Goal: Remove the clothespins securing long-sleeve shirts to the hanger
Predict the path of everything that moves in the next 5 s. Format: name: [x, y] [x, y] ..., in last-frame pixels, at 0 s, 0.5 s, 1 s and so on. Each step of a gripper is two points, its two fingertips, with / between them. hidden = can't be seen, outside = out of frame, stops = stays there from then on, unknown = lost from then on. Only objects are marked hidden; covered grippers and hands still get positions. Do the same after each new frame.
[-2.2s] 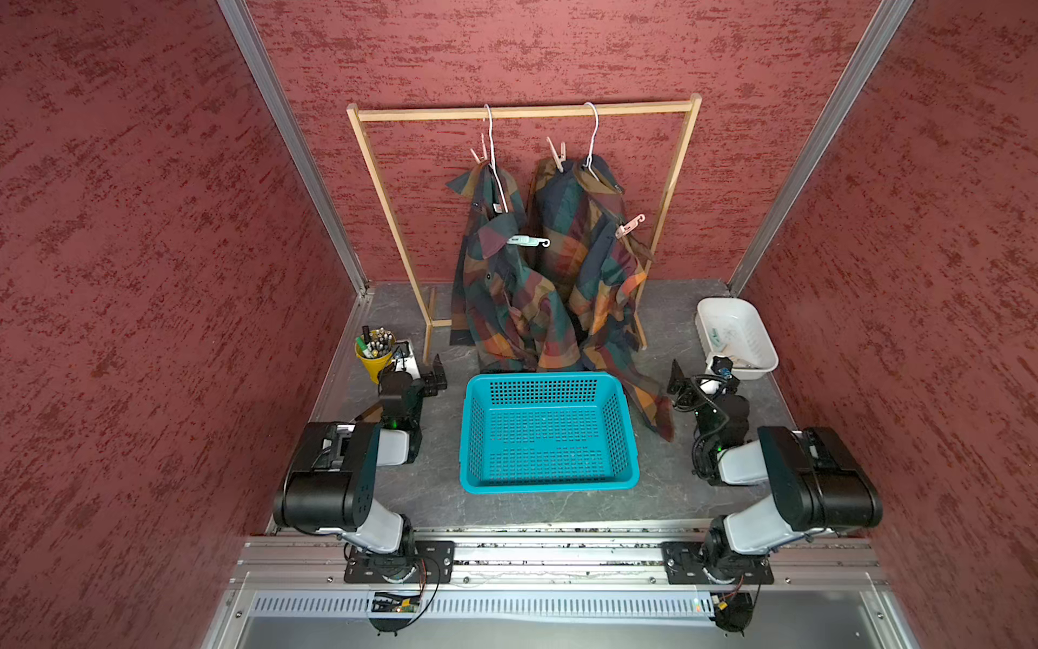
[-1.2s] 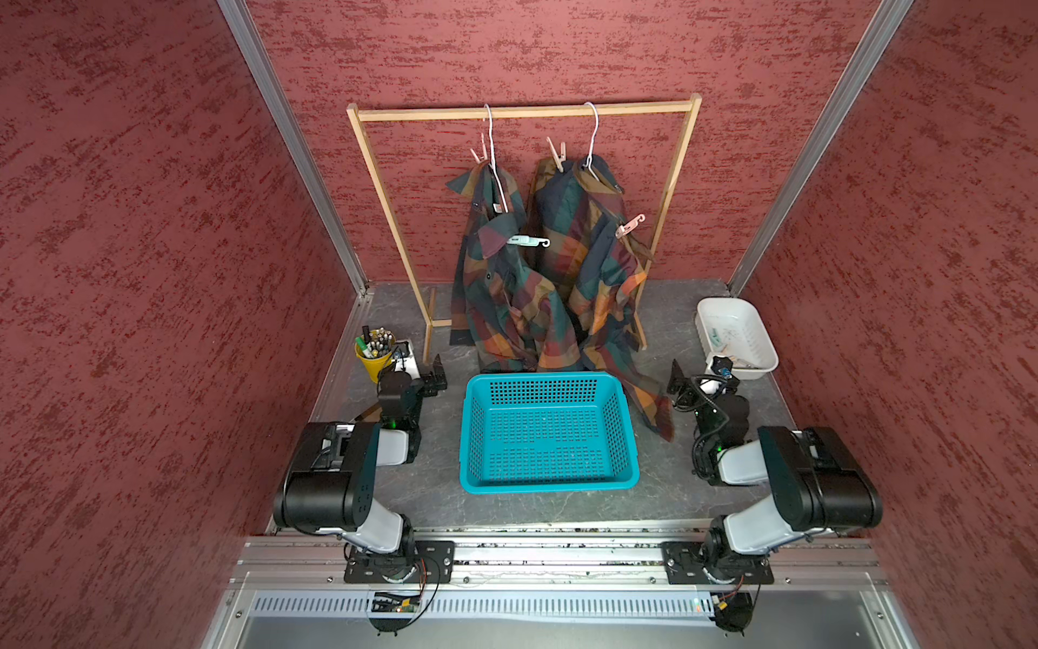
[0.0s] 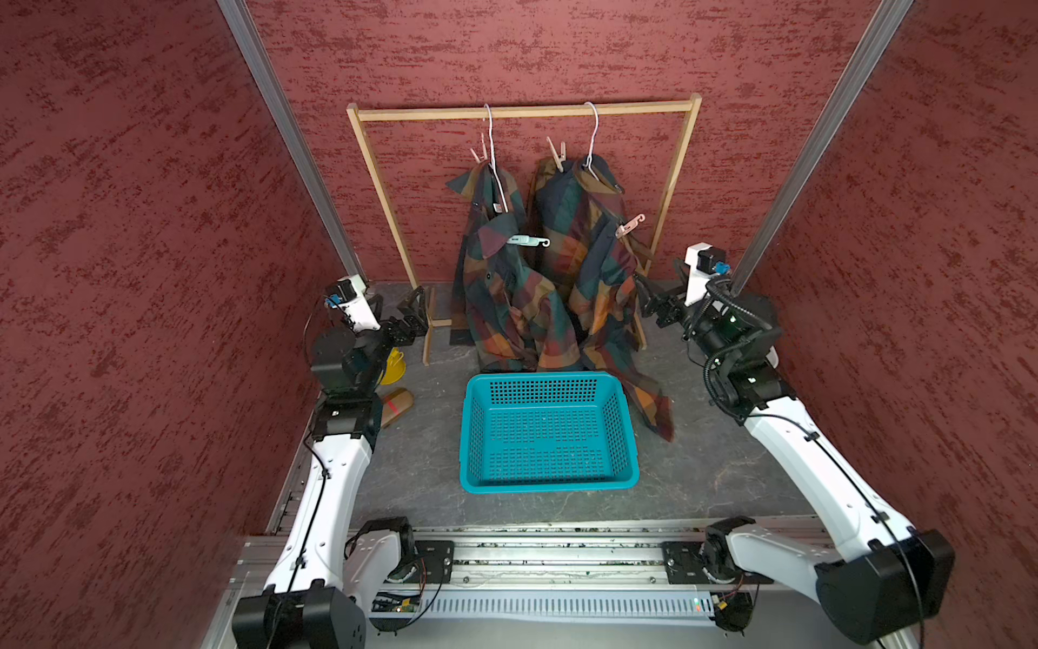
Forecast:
plaid long-sleeve shirt: [594, 273] [594, 273] [594, 273] [594, 271] [594, 270] [601, 272] [618, 280] [631, 280] [624, 253] [629, 280] [600, 301]
white hanger: [590, 165] [590, 165] [590, 165] [590, 164] [589, 163] [604, 164] [642, 168] [670, 165] [652, 130] [665, 159] [616, 193]
pink clothespin: [631, 226] [631, 226] [631, 226] [633, 223] [635, 221] [650, 224] [685, 238] [716, 243] [727, 214] [737, 240] [705, 251]
beige clothespin: [558, 154] [558, 154] [558, 154] [558, 153] [558, 152] [572, 152] [609, 155] [630, 150] [595, 110] [612, 140] [559, 185]
plaid long-sleeve shirt: [508, 281] [508, 281] [508, 281] [508, 281] [508, 281] [508, 281] [508, 281] [507, 280] [506, 277] [497, 266] [471, 254]
robot's left gripper: [382, 296]/[421, 290] [387, 294]/[426, 290] [390, 294]/[428, 291] [390, 294]/[428, 291] [390, 294]/[428, 291] [395, 296]/[431, 293] [435, 288]/[466, 302] [519, 317]/[537, 349] [544, 301]/[563, 318] [524, 269]/[545, 276] [483, 267]/[504, 266]
robot's right gripper: [637, 273]/[674, 261] [627, 260]/[657, 251] [616, 248]/[642, 240] [618, 241]/[629, 238] [620, 240]/[622, 239] [632, 228]/[634, 227] [658, 256]/[659, 255] [692, 261]/[693, 261] [699, 230]/[700, 229] [713, 254]/[714, 253] [685, 274]/[686, 273]

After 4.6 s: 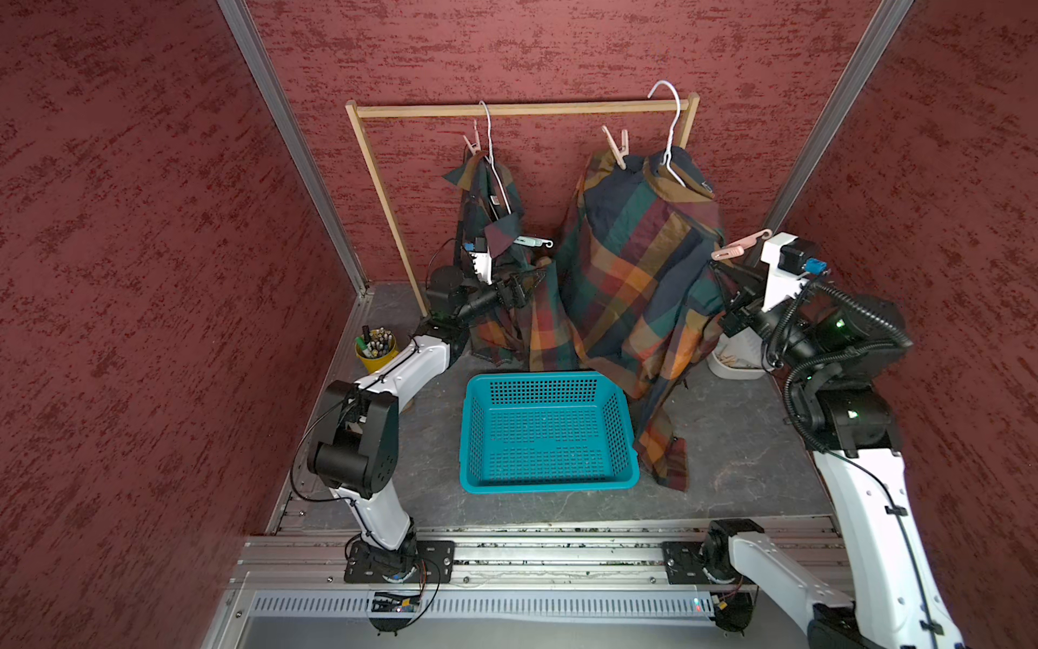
plaid long-sleeve shirt: [631, 286] [592, 305] [583, 313] [576, 322] stops
white hanger: [668, 165] [603, 200] [583, 216] [565, 233] [561, 252] [563, 253] [562, 255] [560, 256] [560, 254] [571, 248] [582, 242]
pink clothespin: [740, 247] [696, 251] [675, 251] [658, 255] [658, 270] [663, 273] [663, 273] [659, 275] [655, 272] [659, 267] [663, 263]
beige clothespin: [616, 146] [545, 195] [522, 215] [503, 236] [499, 254] [496, 257] [493, 259] [491, 263] [490, 264] [497, 261] [504, 258]
plaid long-sleeve shirt: [495, 263] [465, 251] [458, 250] stops
robot's left gripper: [521, 267]/[542, 272] [477, 267]/[499, 265] [439, 276]/[465, 274] [433, 272]/[460, 292] [468, 259]/[488, 289] [468, 265]/[490, 287] [473, 265]/[491, 286] [485, 275]/[494, 293] [483, 279]/[487, 285] [485, 283]/[486, 285] [493, 283]/[494, 284]
robot's right gripper: [713, 261]/[714, 260] [675, 272]/[675, 271] [658, 265]/[658, 264] [645, 277]/[645, 276] [645, 293]/[645, 291] [647, 293]/[647, 292] [646, 296]/[646, 295] [640, 297]/[640, 296] [636, 296]/[636, 295] [635, 291]/[635, 289] [629, 296]/[640, 273]

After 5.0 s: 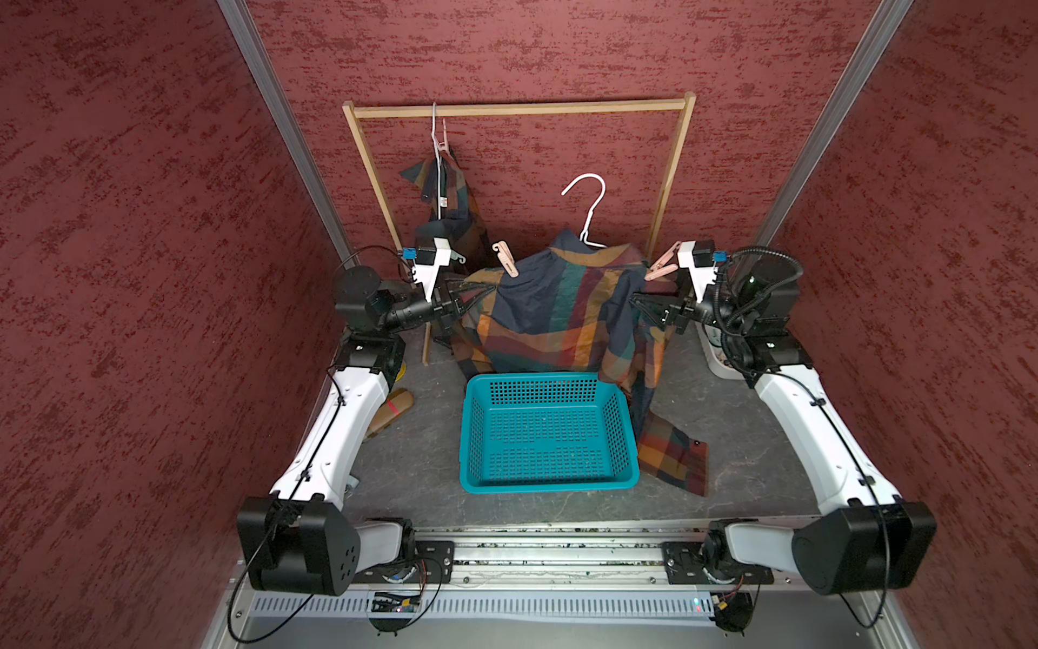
plaid long-sleeve shirt: [573, 326] [568, 316] [560, 318] [562, 317] [564, 317] [566, 300] [561, 281] [554, 273] [543, 278] [533, 321] [530, 363]
white hanger: [582, 242] [571, 221] [568, 227] [579, 227] [591, 227] [608, 203] [624, 185] [619, 165] [612, 160] [595, 208] [580, 264]
pink clothespin: [663, 263] [631, 230] [624, 243] [638, 244] [651, 245] [673, 224] [696, 214] [700, 194] [698, 191] [672, 235] [646, 289]
beige clothespin: [504, 258] [501, 242] [498, 239] [508, 238] [517, 237] [529, 217] [539, 196] [516, 185] [498, 180] [491, 224] [494, 271]
robot's left gripper: [493, 283]/[494, 284] [489, 270]/[490, 271] [483, 263]/[484, 264] [487, 261]/[487, 262] [505, 264]/[505, 265] [515, 245]/[515, 246] [522, 225]/[523, 226] [501, 214]/[502, 215] [476, 217]/[476, 218] [472, 260]/[472, 261] [476, 293]/[477, 294]
robot's right gripper: [629, 296]/[640, 273] [655, 291]/[691, 271] [651, 333]/[684, 326] [625, 349]/[650, 347] [616, 343]/[617, 343] [610, 305]/[610, 305] [601, 278]/[601, 278] [594, 252]/[594, 252] [571, 254]/[572, 254] [557, 290]/[557, 290] [559, 352]/[559, 352]

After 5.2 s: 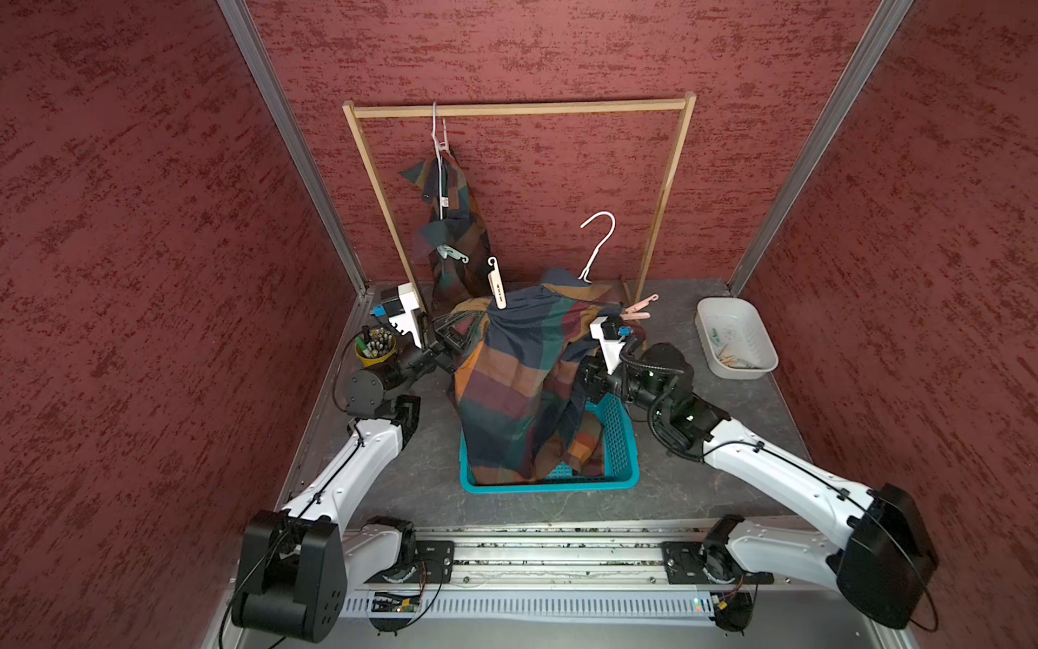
white hanger: [576, 281] [566, 303] [566, 307] [566, 312] [568, 311] [570, 310] [570, 311] [565, 315] [564, 318] stops
beige clothespin: [496, 282] [493, 299] [494, 302] [495, 305] [498, 302] [500, 298] [501, 296] [494, 299] [495, 305] hidden hidden
robot's left gripper: [482, 305]/[482, 306] [477, 320]/[478, 320] [476, 323]/[476, 324] [477, 325]/[478, 326] [480, 322]/[480, 323] [479, 313]/[480, 316] [450, 287]/[471, 321] [480, 274]/[500, 319] [517, 287]/[535, 326] [537, 297]/[554, 335] [542, 312]/[550, 331]
robot's right gripper: [560, 357]/[565, 353] [572, 370]/[590, 348] [587, 327]/[606, 304] [573, 330]/[586, 302] [568, 328]/[570, 319] [574, 321]/[574, 320] [579, 319]/[579, 318] [572, 326]/[573, 325] stops

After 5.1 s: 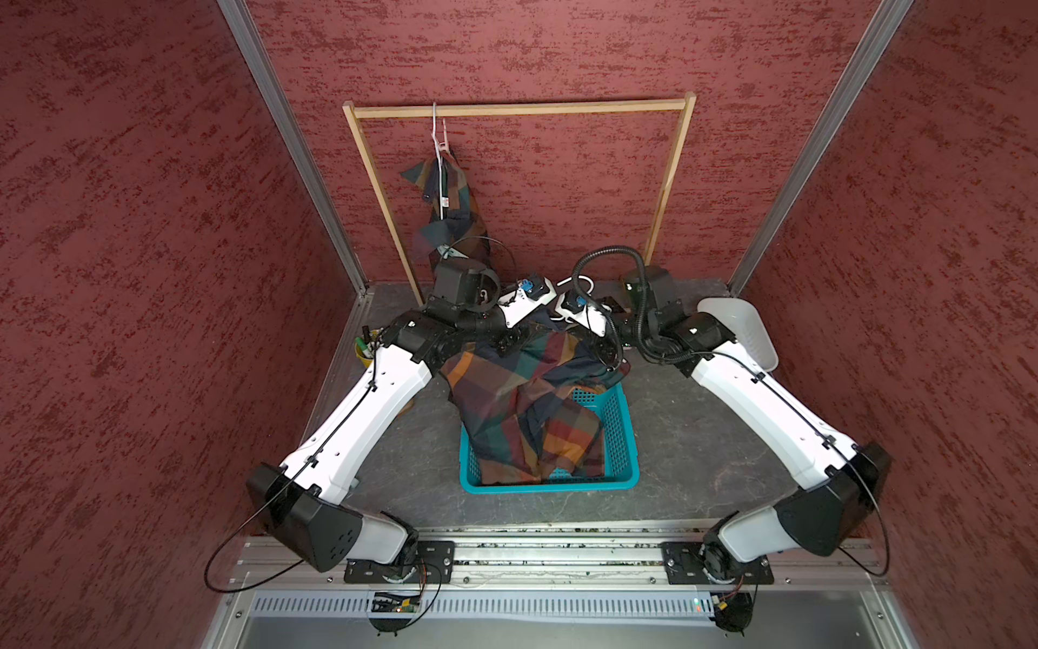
white hanger: [560, 323] [560, 325] [561, 321] [546, 317] [524, 303] stops
robot's left gripper: [542, 313]/[550, 330] [543, 314]/[549, 330] [550, 327]/[550, 329] [536, 327]/[537, 329] [512, 311]/[513, 313] [513, 313]/[514, 315] stops
robot's right gripper: [566, 331]/[567, 330] [567, 333]/[568, 331] [569, 332]/[569, 330] [582, 331]/[593, 301] [619, 345]/[634, 308] [612, 340]/[621, 302] [600, 327]/[606, 289] [590, 318]/[593, 292] [589, 307]/[591, 296] [590, 299]/[592, 289] [588, 303]/[591, 286]

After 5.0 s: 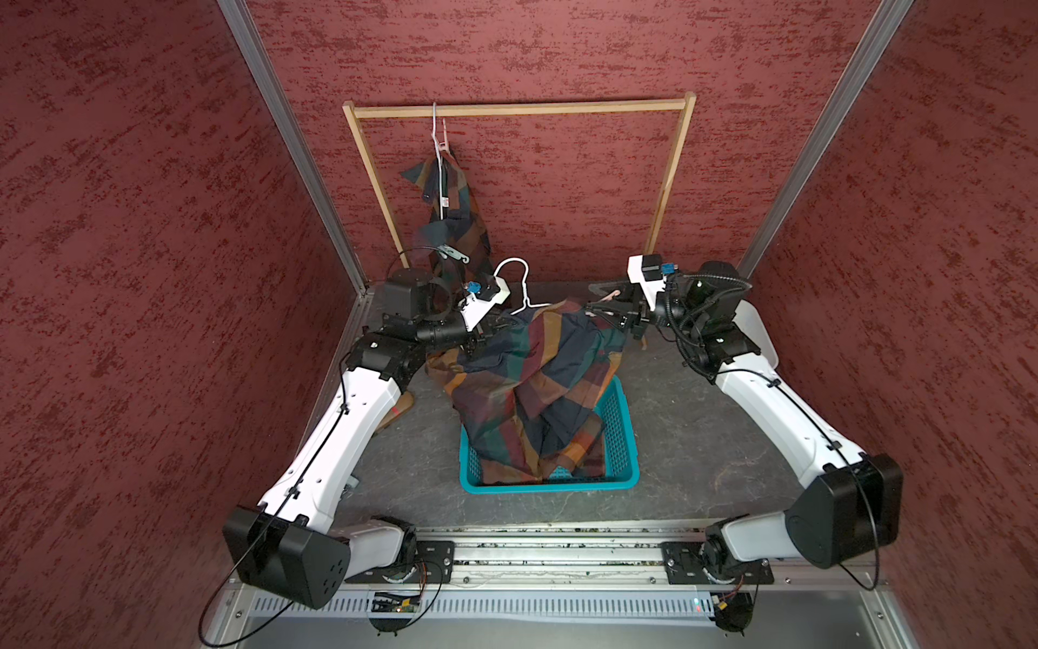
pink clothespin: [605, 300] [605, 300] [603, 302] [597, 308] [649, 279] hidden hidden hidden hidden hidden hidden
robot's right gripper: [588, 303]/[591, 286] [587, 306]/[592, 285] [589, 304]/[591, 293] [595, 295]/[597, 290] [677, 266]/[682, 265] [723, 300]/[727, 301] [733, 309]/[736, 310] [725, 315]/[729, 316] [712, 320]/[727, 327] [656, 299]/[670, 296] [597, 316]/[609, 296]

